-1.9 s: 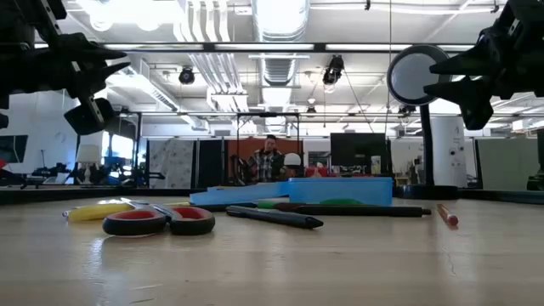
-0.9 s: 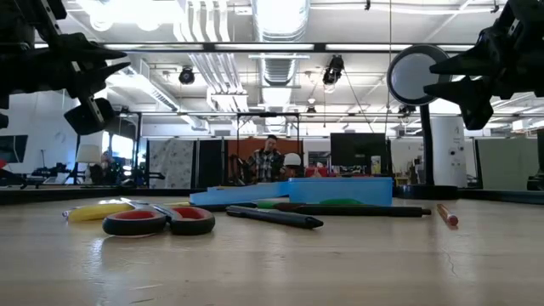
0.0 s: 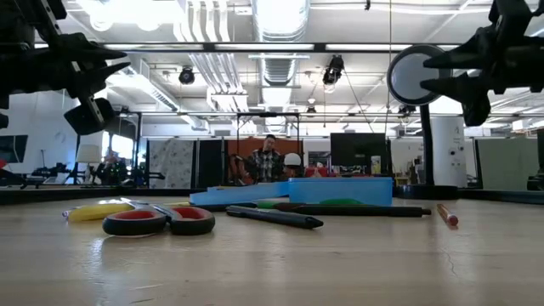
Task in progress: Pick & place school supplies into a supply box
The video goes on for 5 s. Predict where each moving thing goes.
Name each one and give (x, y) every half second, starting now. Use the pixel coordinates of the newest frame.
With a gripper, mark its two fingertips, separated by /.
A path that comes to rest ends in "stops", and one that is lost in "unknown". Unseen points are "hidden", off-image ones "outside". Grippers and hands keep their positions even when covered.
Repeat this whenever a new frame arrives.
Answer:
robot's left gripper: (127, 71)/(126, 66) (127, 71)/(126, 66) (87, 47)/(84, 42) (87, 48)/(85, 42) (88, 48)/(85, 43) (147, 93)/(147, 89) (142, 92)/(142, 88) (143, 94)/(143, 90) (146, 91)/(147, 89) (165, 63)/(165, 63) (196, 43)/(196, 43)
robot's right gripper: (422, 67)/(419, 85) (418, 83)/(420, 102) (400, 104)/(410, 118) (413, 126)/(426, 135) (426, 148)/(433, 155) (422, 164)/(430, 171) (425, 183)/(449, 184) (437, 185)/(451, 185) (445, 190)/(445, 190) (437, 193)/(437, 193) (448, 204)/(448, 204)

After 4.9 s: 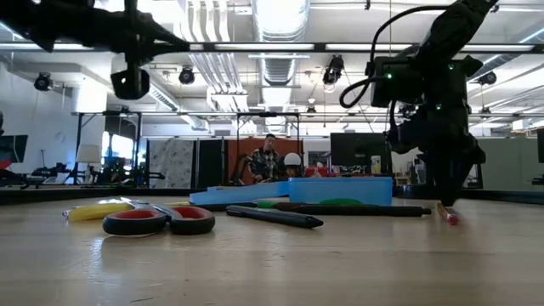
orange pencil: (447, 214) (447, 214) (447, 214) (450, 214) (451, 215) (451, 215) (449, 205) (445, 190) stops
robot's left gripper: (191, 43)/(191, 43) (210, 34)/(210, 34) (222, 37)/(222, 36) (224, 41)/(224, 41) (224, 40)/(224, 40) (223, 44)/(223, 41) (223, 44)/(224, 33) (229, 49)/(231, 37) (248, 67)/(253, 54) (296, 84)/(306, 72) (392, 93)/(408, 81)
robot's right gripper: (447, 205)/(448, 205) (439, 189)/(440, 189) (442, 198)/(442, 198) (450, 195)/(450, 195) (441, 202)/(442, 202) (438, 199)/(438, 199) (439, 199)/(439, 199) (441, 206)/(441, 207) (440, 205)/(440, 205) (436, 205)/(436, 205) (430, 205)/(430, 205)

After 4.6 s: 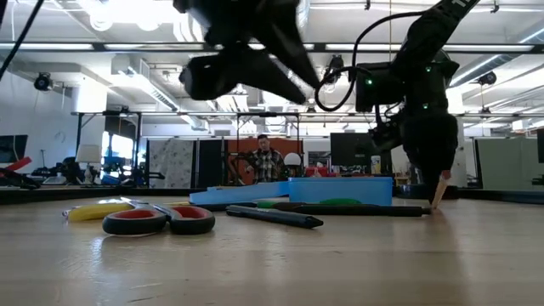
orange pencil: (440, 190) (440, 190) (440, 190) (440, 190) (445, 190) (449, 189) (450, 188) (441, 186) (431, 187) (415, 189) (412, 163)
robot's left gripper: (312, 88)/(322, 76) (419, 92)/(437, 79) (446, 145)/(469, 134) (418, 155)/(458, 140) (416, 163)/(454, 148) (436, 168)/(476, 149) (440, 169)/(478, 148) (432, 191)/(471, 172) (431, 190)/(455, 178) (427, 196)/(428, 195) (433, 150)/(433, 150)
robot's right gripper: (435, 205)/(435, 205) (429, 205)/(429, 205) (429, 205)/(429, 205) (427, 205)/(427, 205) (422, 206)/(422, 206) (425, 207)/(425, 207) (423, 206)/(423, 207) (418, 206)/(418, 206) (418, 206)/(418, 206) (419, 205)/(419, 205) (413, 199)/(413, 200)

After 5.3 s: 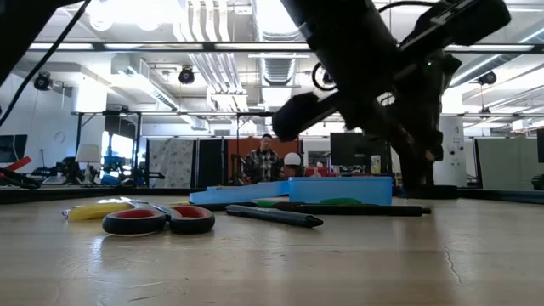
orange pencil: (413, 144) (380, 148) (347, 153) (354, 161) hidden hidden hidden hidden hidden hidden hidden
robot's left gripper: (417, 145)/(417, 145) (372, 122)/(372, 121) (351, 156)/(351, 156) (361, 164)/(364, 162) (384, 141)/(393, 135) (344, 183)/(353, 180) (294, 130)/(303, 127) (215, 114)/(251, 99) (183, 162)/(233, 150) (154, 193)/(201, 186) (143, 232)/(183, 227)
robot's right gripper: (408, 193)/(408, 193) (400, 142)/(400, 142) (419, 139)/(419, 139) (426, 147)/(426, 147) (425, 148)/(425, 148) (421, 148)/(421, 148) (418, 149)/(419, 149) (419, 163)/(424, 167) (422, 184)/(429, 187) (412, 173)/(418, 175) (413, 173)/(419, 175)

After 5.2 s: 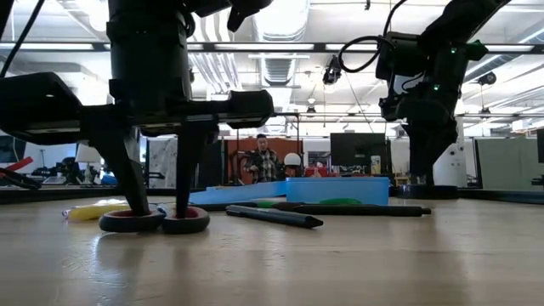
red and black scissors: (155, 218) (154, 211) (162, 171) (190, 110) (263, 116) (323, 127) (338, 162) (344, 180) (342, 191) stops
robot's left gripper: (140, 237)/(168, 234) (148, 230)/(165, 229) (172, 171)/(187, 170) (195, 97)/(207, 96) (289, 105)/(297, 102) (319, 133)/(326, 129) (340, 164)/(347, 159) (349, 175)/(356, 170) (349, 182)/(365, 171) (280, 135)/(300, 128) (188, 136)/(210, 136)
robot's right gripper: (414, 173)/(419, 175) (414, 173)/(418, 175) (410, 172)/(414, 174) (409, 172)/(413, 174) (400, 137)/(407, 142) (416, 132)/(425, 137) (416, 136)/(425, 141) (416, 137)/(425, 141) (417, 137)/(425, 142) (418, 138)/(424, 143) (420, 152)/(425, 155)

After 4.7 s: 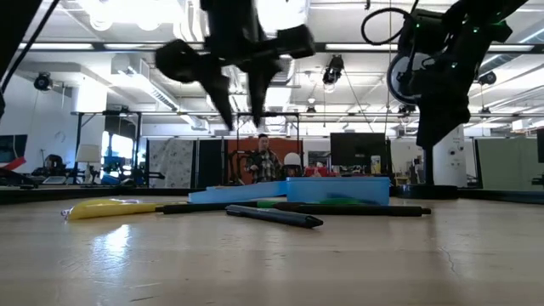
light purple pen: (95, 208) (95, 208) (95, 208) (95, 208) (95, 208) (95, 208) (123, 191) (217, 104) hidden hidden hidden
robot's left gripper: (234, 129)/(255, 126) (157, 147)/(177, 146) (98, 179)/(117, 178) (91, 206)/(117, 207) (105, 213)/(119, 214) (114, 212)/(122, 212) (142, 190)/(144, 190) (226, 110)/(227, 109) (325, 147)/(326, 146) (319, 180)/(324, 178) (310, 136)/(320, 132)
robot's right gripper: (419, 146)/(424, 149) (420, 151)/(424, 154) (417, 154)/(422, 157) (420, 165)/(425, 167) (416, 163)/(422, 165) (420, 164)/(424, 166) (417, 150)/(422, 152) (416, 142)/(421, 145) (423, 142)/(427, 145) (432, 134)/(434, 139) (452, 122)/(443, 132)

